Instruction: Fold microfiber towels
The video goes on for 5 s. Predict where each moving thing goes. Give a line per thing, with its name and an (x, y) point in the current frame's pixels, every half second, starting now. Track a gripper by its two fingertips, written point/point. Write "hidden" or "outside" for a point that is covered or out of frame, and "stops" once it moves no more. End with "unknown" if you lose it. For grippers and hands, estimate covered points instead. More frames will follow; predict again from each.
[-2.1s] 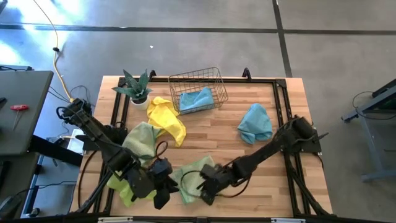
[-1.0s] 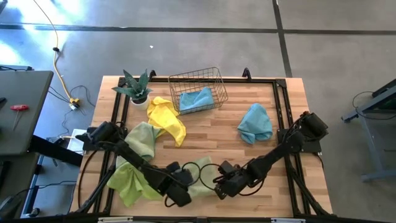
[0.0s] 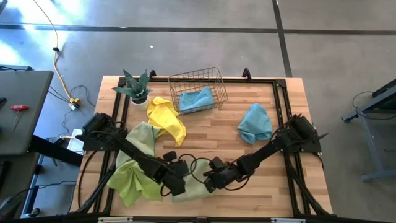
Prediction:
pale green microfiber towel: (192, 180) (188, 180) (188, 178) (198, 177) (209, 163) (209, 162) (209, 162) (209, 162) stops
robot's left gripper: (182, 171)/(183, 175) (175, 175)/(175, 177) (182, 178)/(182, 179) (194, 182)/(194, 182) (209, 162)/(209, 162) (198, 167)/(198, 167) (200, 164)/(200, 164) (202, 162)/(202, 162) stops
robot's right gripper: (206, 180)/(209, 177) (208, 178)/(211, 175) (221, 180)/(224, 176) (225, 169)/(228, 165) (234, 166)/(238, 162) (231, 161)/(236, 158) (223, 148)/(229, 148) (219, 147)/(225, 146) (213, 151)/(218, 149) (213, 152)/(215, 151) (213, 152)/(213, 152)

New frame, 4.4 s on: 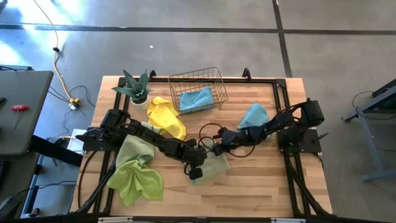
pale green microfiber towel: (209, 162) (206, 161) (204, 161) (199, 134) (194, 107) (192, 94) (194, 95) (196, 95) stops
robot's left gripper: (201, 162)/(201, 162) (201, 161)/(201, 161) (190, 153)/(190, 153) (175, 140)/(175, 140) (172, 123)/(172, 124) (172, 113)/(172, 113) (172, 108)/(172, 108) (172, 104)/(172, 104) (172, 105)/(172, 105) (173, 107)/(173, 107) (175, 115)/(175, 116)
robot's right gripper: (212, 153)/(215, 151) (213, 152)/(214, 152) (205, 147)/(205, 147) (200, 118)/(200, 118) (194, 86)/(194, 86) (191, 79)/(191, 79) (198, 89)/(198, 89) (202, 87)/(203, 87) (203, 80)/(208, 75) (207, 97)/(210, 93) (230, 108)/(234, 102)

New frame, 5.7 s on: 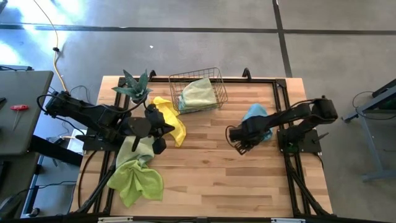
blue microfiber towel: (255, 124) (255, 124) (253, 127) (238, 143) (231, 153) (229, 152) (227, 144) (226, 132) (222, 121) (227, 131) (228, 133)
robot's left gripper: (175, 129)/(175, 129) (177, 125)/(177, 126) (182, 123)/(182, 124) (195, 136)/(195, 138) (218, 133)/(219, 142) (227, 139)/(226, 148) (223, 145)/(223, 153) (226, 149)/(225, 156) (221, 146)/(222, 153) (219, 137)/(220, 145) (219, 131)/(221, 139)
robot's right gripper: (249, 146)/(254, 143) (248, 142)/(253, 140) (249, 141)/(249, 140) (236, 137)/(236, 137) (238, 140)/(238, 140) (237, 146)/(237, 146) (230, 132)/(230, 132) (228, 119)/(228, 119) (227, 108)/(227, 108) (230, 122)/(230, 122) (232, 125)/(232, 125)

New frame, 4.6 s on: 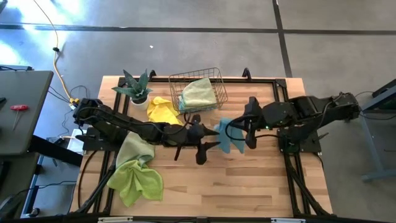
blue microfiber towel: (229, 134) (228, 133) (227, 133) (225, 132) (223, 131) (224, 131) (224, 134) (219, 138) (210, 134) (201, 123) (198, 108)
robot's left gripper: (219, 134)/(221, 142) (219, 133)/(221, 140) (220, 137)/(222, 144) (220, 144)/(221, 148) (221, 145)/(222, 148) (222, 148)/(223, 154) (225, 149)/(225, 150) (210, 154)/(210, 154) (193, 137)/(193, 137) (184, 119)/(184, 119) (180, 98)/(180, 98)
robot's right gripper: (230, 124)/(230, 124) (231, 124)/(231, 124) (228, 122)/(228, 122) (229, 120)/(229, 120) (227, 120)/(227, 120) (227, 120)/(227, 120) (229, 121)/(229, 121) (234, 129)/(234, 129) (224, 126)/(224, 126) (221, 116)/(221, 116) (217, 98)/(217, 98)

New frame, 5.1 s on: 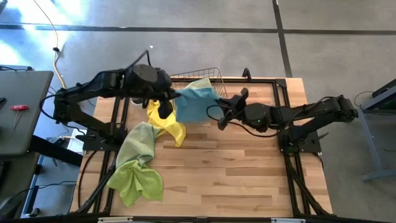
blue microfiber towel: (198, 105) (201, 128) (204, 148) (205, 154) (205, 150) (204, 149) stops
robot's left gripper: (180, 95)/(180, 95) (183, 143)/(183, 143) (188, 184)/(188, 184) (186, 189)/(186, 189) (185, 164)/(185, 164) (185, 146)/(185, 146) (186, 138)/(186, 138) (190, 133)/(190, 133) (189, 131)/(188, 134) (186, 148)/(186, 152) (186, 161)/(186, 165)
robot's right gripper: (215, 99)/(215, 99) (220, 131)/(220, 131) (224, 161)/(224, 161) (223, 176)/(223, 176) (226, 160)/(226, 160) (224, 155)/(224, 155) (222, 151)/(223, 151) (222, 152)/(226, 150) (227, 144)/(232, 142) (225, 139)/(229, 135) (220, 136)/(222, 131)

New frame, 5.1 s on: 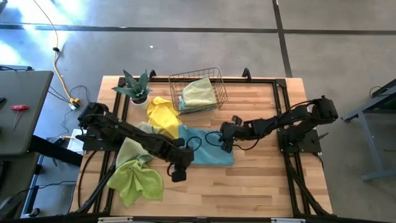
blue microfiber towel: (205, 146) (205, 146) (205, 146) (205, 146) (206, 146) (206, 146) (205, 146) (205, 147) (207, 150) (208, 152) (209, 154)
robot's left gripper: (187, 162)/(187, 167) (188, 162)/(188, 167) (188, 162)/(189, 167) (188, 162)/(189, 167) (188, 161)/(189, 166) (185, 157)/(185, 162) (189, 151)/(189, 156) (189, 152)/(188, 157) (189, 160)/(188, 165) (189, 163)/(188, 168) (190, 167)/(190, 171)
robot's right gripper: (220, 137)/(222, 132) (221, 134)/(223, 129) (220, 133)/(222, 130) (223, 133)/(223, 133) (227, 134)/(227, 134) (231, 140)/(236, 137) (231, 166)/(236, 166) (227, 167)/(232, 168) (228, 158)/(232, 160) (232, 160)/(232, 160) (235, 161)/(235, 161)

